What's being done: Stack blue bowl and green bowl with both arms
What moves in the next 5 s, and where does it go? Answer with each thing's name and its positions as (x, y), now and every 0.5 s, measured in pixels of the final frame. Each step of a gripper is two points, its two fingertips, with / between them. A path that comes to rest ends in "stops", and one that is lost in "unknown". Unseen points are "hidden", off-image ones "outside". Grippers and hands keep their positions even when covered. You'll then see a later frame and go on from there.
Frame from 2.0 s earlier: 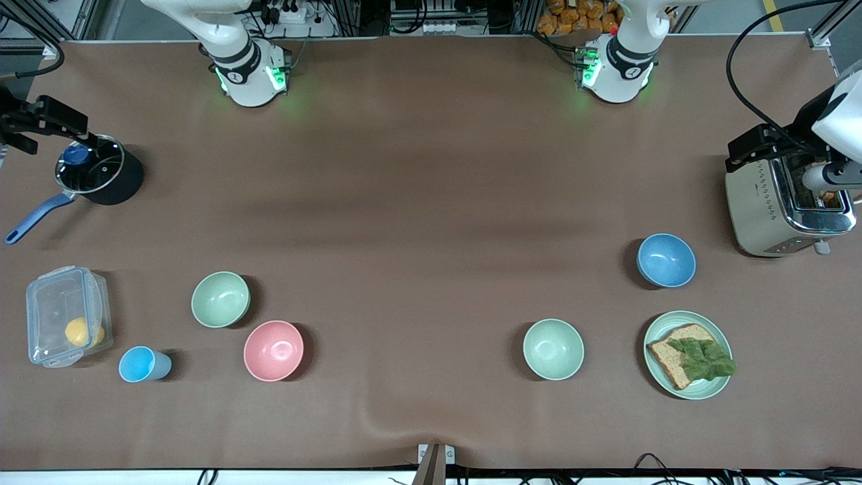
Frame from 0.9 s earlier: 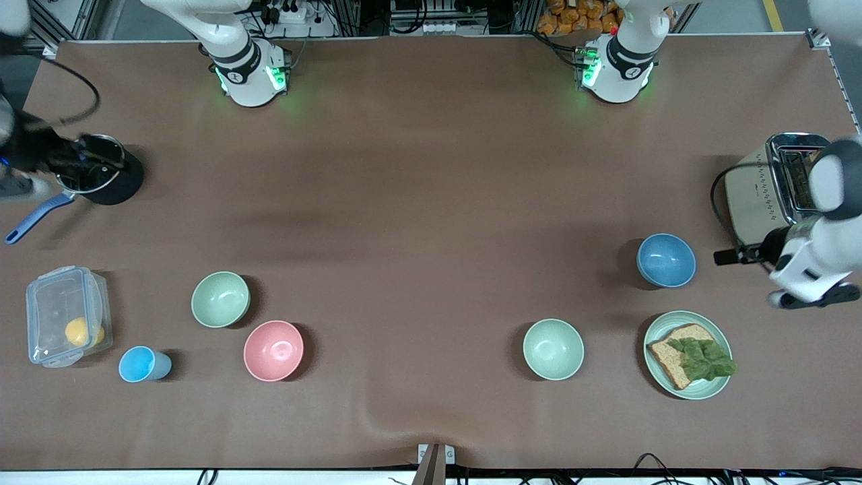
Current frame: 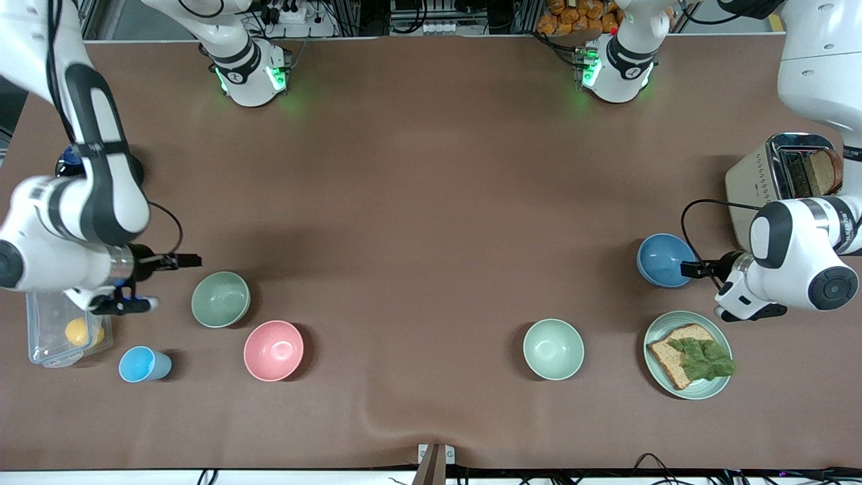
green bowl: (221, 299) (221, 299) (223, 299) (228, 296) (250, 290) (276, 284) (353, 280) (430, 273) (459, 271) stops
blue bowl: (665, 260) (665, 260) (665, 260) (665, 260) (665, 260) (665, 260) (664, 263) (664, 266) (666, 270) (635, 273) (598, 257)
robot's left gripper: (684, 266)/(722, 261) (681, 264)/(714, 260) (680, 263)/(706, 259) (682, 262)/(702, 259) (683, 262)/(701, 259) (684, 262)/(697, 260) (689, 262)/(691, 262) (689, 262)/(691, 262) (694, 268)/(696, 268) (662, 272)/(664, 272) (630, 256)/(632, 256)
robot's right gripper: (164, 264)/(199, 262) (189, 284)/(220, 281) (193, 295)/(219, 293) (207, 296)/(210, 296) (210, 290)/(211, 290) (244, 280)/(246, 280) (328, 264)/(330, 265) (412, 256)/(415, 258) (437, 253)/(441, 256) (437, 250)/(451, 262) (400, 255)/(420, 283)

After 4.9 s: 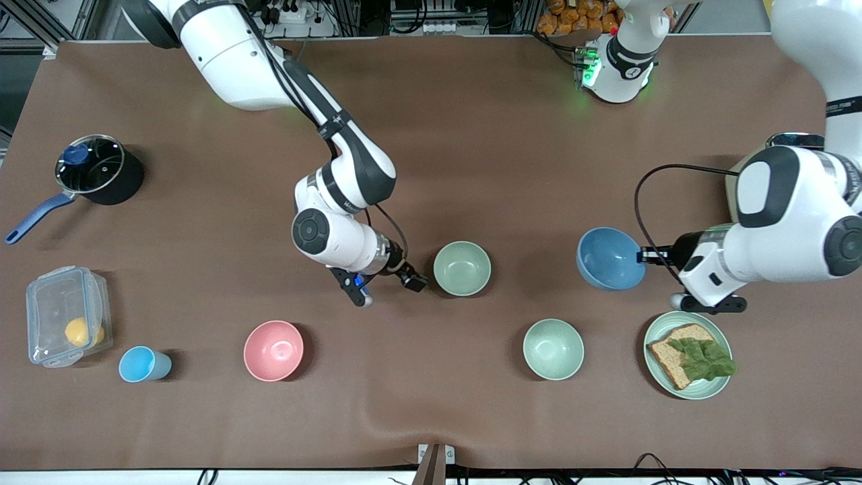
blue bowl: (610, 259) (543, 251) (502, 258) (471, 266) (462, 266) stops
robot's left gripper: (638, 258)/(640, 258) (569, 241)/(571, 241) (517, 246)/(518, 245) (493, 250)/(494, 249) (484, 251)/(485, 250) (478, 254)/(479, 253) (479, 255)/(480, 254) (482, 257)/(484, 256) (481, 256)/(483, 255) (481, 254)/(483, 252) (474, 262)/(490, 249)
robot's right gripper: (401, 254)/(424, 281) (402, 264)/(418, 294) (408, 266)/(422, 296) (412, 266)/(425, 297) (415, 269)/(427, 300) (416, 268)/(428, 299) (417, 268)/(429, 299) (419, 269)/(430, 301) stops

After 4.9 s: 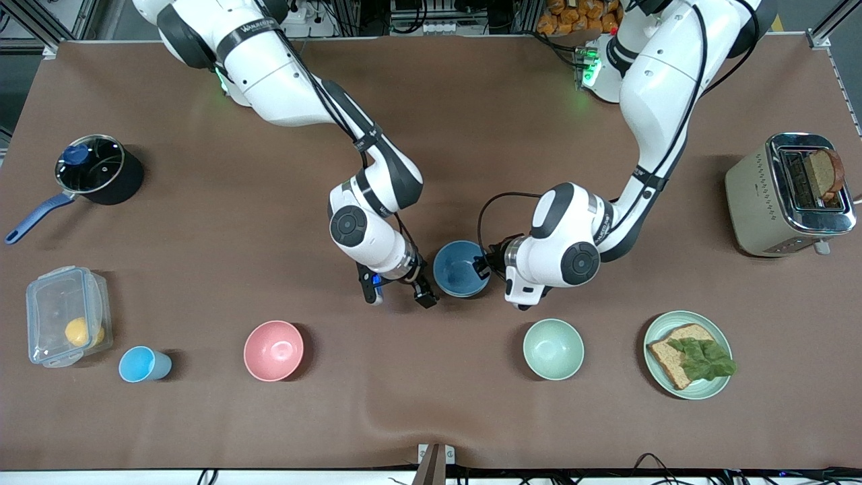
robot's left gripper: (476, 259)/(488, 249) (497, 272)/(527, 248) (613, 251)/(653, 229) (686, 221)/(735, 208) (702, 203)/(756, 196) (700, 199)/(754, 193) (722, 181)/(779, 179) (725, 166)/(783, 164) (720, 167)/(777, 165) stops
robot's right gripper: (425, 267)/(436, 299) (418, 265)/(435, 294) (366, 266)/(393, 289) (302, 266)/(334, 282) (247, 241)/(282, 255) (183, 228)/(221, 230) (112, 186)/(159, 183) (57, 165)/(109, 164) stops

